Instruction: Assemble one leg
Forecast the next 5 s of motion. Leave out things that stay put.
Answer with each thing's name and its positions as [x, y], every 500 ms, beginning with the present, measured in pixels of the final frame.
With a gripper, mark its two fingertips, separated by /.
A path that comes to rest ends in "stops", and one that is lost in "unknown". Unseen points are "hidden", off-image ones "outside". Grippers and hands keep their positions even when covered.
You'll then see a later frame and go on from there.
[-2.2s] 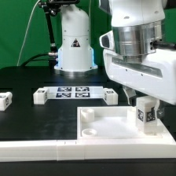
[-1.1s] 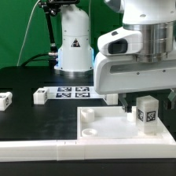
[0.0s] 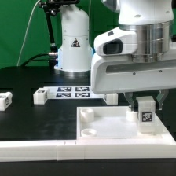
gripper: [138, 110]/[153, 109] [140, 108]/[153, 112] [140, 107]/[154, 113] [134, 106]/[163, 114] [134, 110]/[169, 109] [134, 113]/[164, 106] [140, 112]/[158, 107] [141, 112]/[154, 109] [140, 110]/[155, 111] [142, 109]/[154, 113] [141, 107]/[157, 115]

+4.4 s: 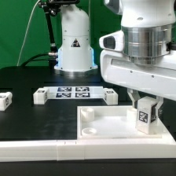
gripper: [141, 109]/[154, 113] [143, 108]/[154, 114] [137, 107]/[168, 114] [135, 112]/[169, 111] [134, 115]/[163, 108] [140, 114]/[154, 110] [140, 113]/[155, 111] [139, 111]/[154, 114] [140, 110]/[151, 115] [139, 109]/[154, 117] [135, 108]/[166, 116]

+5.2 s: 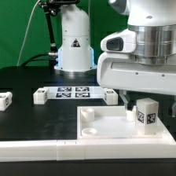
gripper: [133, 110]/[167, 114] [132, 115]/[165, 112] [132, 116]/[163, 111] [141, 115]/[155, 112] [138, 114]/[154, 114] [137, 113]/[150, 116] [138, 112]/[148, 117] [133, 110]/[158, 120] [129, 114]/[164, 115] [132, 117]/[164, 112] [133, 120]/[157, 111]

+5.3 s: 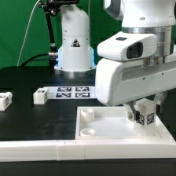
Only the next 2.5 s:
white table leg with tags: [145, 117] [143, 117] [143, 117] [140, 117] stops
white square tabletop: [117, 125] [115, 125] [115, 125] [112, 124] stops
gripper: [136, 119]/[154, 112] [139, 117]/[151, 114] [136, 116]/[152, 116] [131, 114]/[145, 117] [124, 113]/[147, 120] [121, 112]/[150, 121]

